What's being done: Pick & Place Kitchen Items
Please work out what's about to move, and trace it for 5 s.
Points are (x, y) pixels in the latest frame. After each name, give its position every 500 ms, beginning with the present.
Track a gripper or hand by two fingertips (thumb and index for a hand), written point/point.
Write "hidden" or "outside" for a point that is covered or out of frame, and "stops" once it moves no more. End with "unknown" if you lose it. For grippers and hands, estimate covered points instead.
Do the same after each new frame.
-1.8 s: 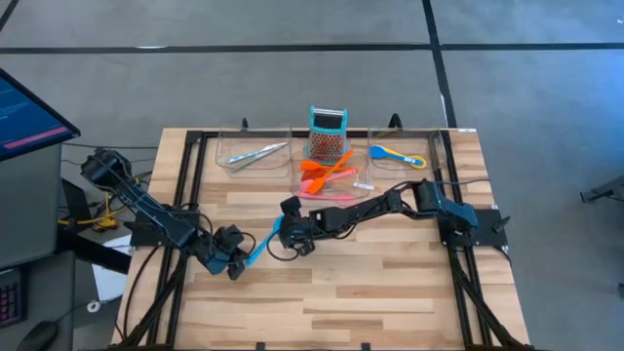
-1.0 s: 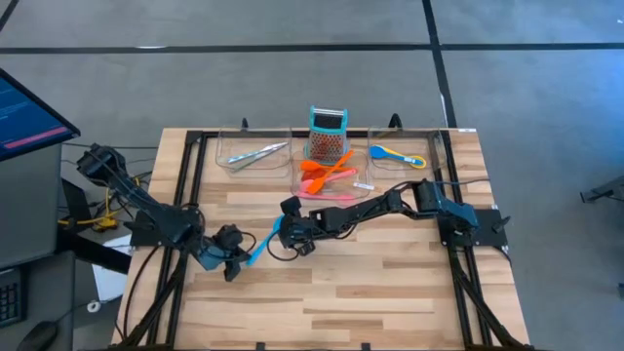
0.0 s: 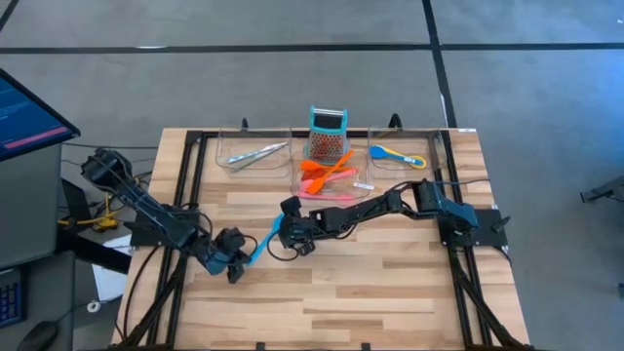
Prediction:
robot's right gripper: (288, 229)/(285, 221) (287, 229)/(284, 221) (284, 227)/(282, 219) (282, 225)/(279, 217) (282, 228)/(279, 220) (281, 227)/(278, 219) (279, 223)/(279, 223) (283, 222)/(283, 222) (282, 234)/(282, 234) (268, 236)/(268, 236) (273, 228)/(273, 228)

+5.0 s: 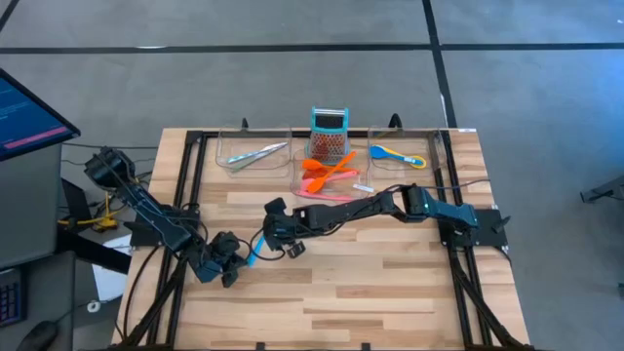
robot's left gripper: (246, 262)/(246, 263) (251, 265)/(251, 265) (251, 265)/(251, 265) (250, 265)/(250, 265) (249, 266)/(249, 266) (248, 267)/(248, 267) (249, 267)/(249, 267) (253, 267)/(253, 267) (253, 268)/(253, 268) (253, 266)/(253, 266) (253, 240)/(253, 240)
robot's right gripper: (273, 228)/(273, 228) (274, 228)/(274, 228) (275, 227)/(275, 227) (274, 224)/(272, 220) (276, 227)/(272, 219) (263, 221)/(262, 217) (261, 212)/(261, 212) (258, 222)/(258, 222) (277, 225)/(277, 225) (284, 232)/(284, 232) (307, 227)/(307, 227)

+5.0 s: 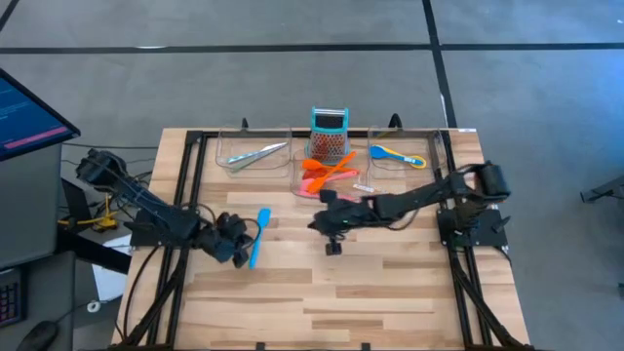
blue spatula: (260, 235) (268, 237) (295, 253) (299, 258) (302, 262) (302, 262) (302, 262) (303, 263) (305, 258) (316, 225) (326, 192)
robot's left gripper: (253, 240)/(253, 240) (265, 232)/(266, 232) (303, 243)/(303, 244) (315, 251)/(315, 251) (314, 251)/(314, 252) (314, 252)/(314, 252) (315, 252)/(315, 252) (315, 252)/(315, 252) (315, 245)/(315, 245) (289, 216)/(289, 216) (278, 216)/(278, 216)
robot's right gripper: (307, 227)/(307, 227) (329, 230)/(329, 230) (337, 228)/(337, 228) (339, 238)/(339, 238) (327, 257)/(327, 257) (329, 249)/(328, 241) (326, 258)/(324, 246) (322, 259)/(321, 255) (324, 255)/(324, 255) (352, 208)/(352, 208) (354, 176)/(354, 175)

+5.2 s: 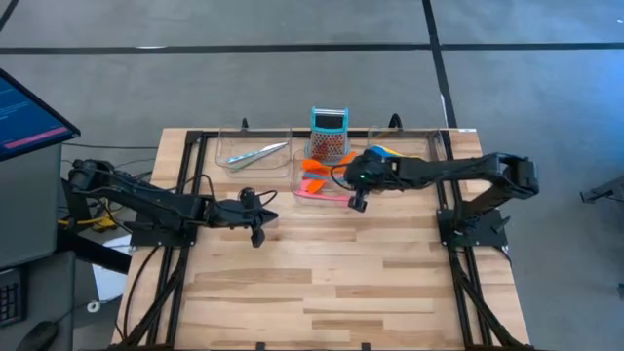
blue spatula: (331, 179) (325, 188) stops
robot's left gripper: (278, 216)/(278, 216) (278, 216)/(278, 216) (273, 216)/(273, 216) (256, 216)/(256, 216) (249, 216)/(249, 216) (246, 214)/(246, 214) (246, 219)/(246, 219) stops
robot's right gripper: (349, 180)/(349, 180) (342, 181)/(345, 171) (364, 193)/(364, 192) (381, 200)/(381, 200) (391, 198)/(391, 198) (397, 197)/(397, 197) (398, 199)/(398, 199) (395, 223)/(395, 223) stops

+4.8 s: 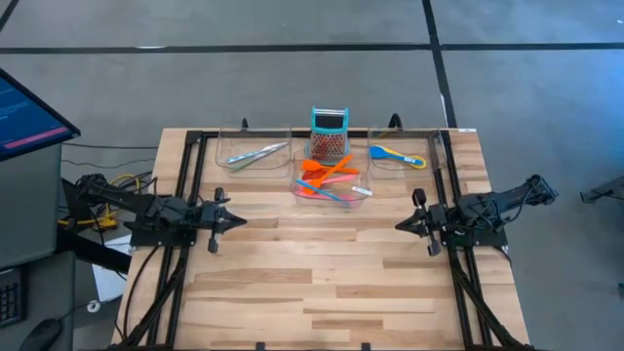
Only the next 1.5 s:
human hand: outside (2, 344)/(19, 328) (8, 345)/(26, 328) (16, 347)/(35, 329)

